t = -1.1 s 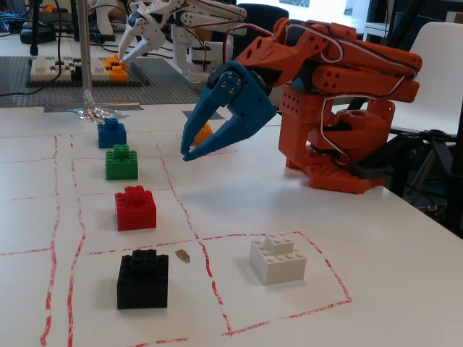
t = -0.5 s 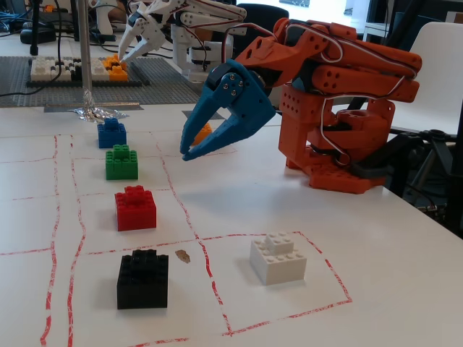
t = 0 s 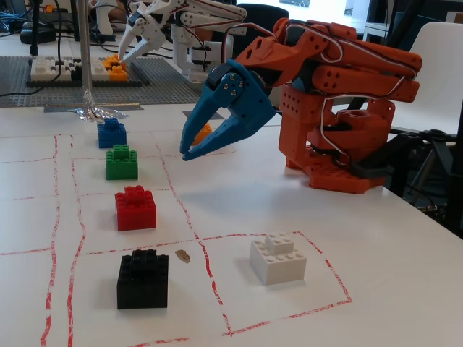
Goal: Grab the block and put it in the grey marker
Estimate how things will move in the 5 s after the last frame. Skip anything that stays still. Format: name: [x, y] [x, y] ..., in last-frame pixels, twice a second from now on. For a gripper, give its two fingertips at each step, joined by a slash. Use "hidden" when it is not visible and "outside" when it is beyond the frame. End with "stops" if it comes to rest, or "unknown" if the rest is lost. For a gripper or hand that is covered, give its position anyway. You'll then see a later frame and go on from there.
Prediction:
red block: [135, 209] [135, 209] [135, 209] [135, 209] [135, 209] [135, 209] [135, 209] [134, 209] [147, 175] [170, 119] [192, 64]
gripper: [182, 157]/[182, 157] [188, 164]/[188, 164] [205, 127]/[205, 127] [202, 122]/[207, 122] [185, 165]/[247, 157] [180, 191]/[259, 169] [165, 203]/[240, 184] [159, 217]/[210, 202] [162, 210]/[193, 200] [193, 106]/[220, 101] [198, 80]/[221, 79]

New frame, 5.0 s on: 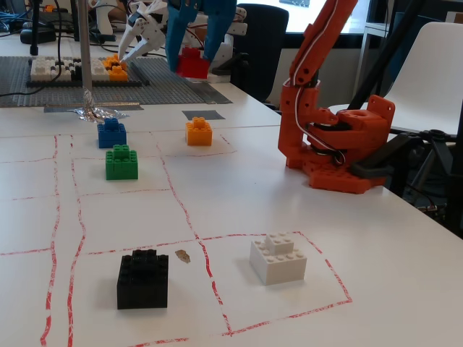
red block: [192, 64] [195, 79] [206, 93] [207, 108] stops
gripper: [198, 80]/[221, 79] [202, 90]/[222, 90] [213, 103]/[231, 103] [210, 114]/[229, 113] [217, 113]/[249, 112] [214, 67]/[247, 66] [198, 71]/[218, 71] [148, 105]/[148, 105] [178, 152]/[178, 152] [186, 162]/[186, 162] [188, 161]/[188, 161]

